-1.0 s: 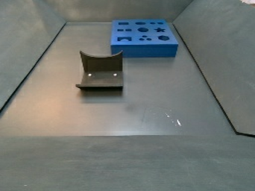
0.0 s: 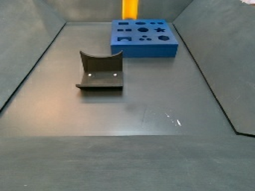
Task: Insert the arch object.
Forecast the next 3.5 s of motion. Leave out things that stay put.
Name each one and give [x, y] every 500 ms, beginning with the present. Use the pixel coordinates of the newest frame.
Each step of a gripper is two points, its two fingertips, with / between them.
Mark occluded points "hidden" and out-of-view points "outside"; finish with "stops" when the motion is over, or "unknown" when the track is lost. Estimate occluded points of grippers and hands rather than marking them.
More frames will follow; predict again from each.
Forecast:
yellow arch peg: [130, 3] [129, 18] [126, 23] [125, 24] [125, 24] [126, 25] [127, 31] [128, 38]
robot gripper: outside [120, 15]/[138, 15] [118, 19]/[135, 20] [116, 20]/[134, 21] [117, 20]/[134, 21] [117, 22]/[135, 22] [119, 29]/[136, 29] [120, 35]/[136, 35]

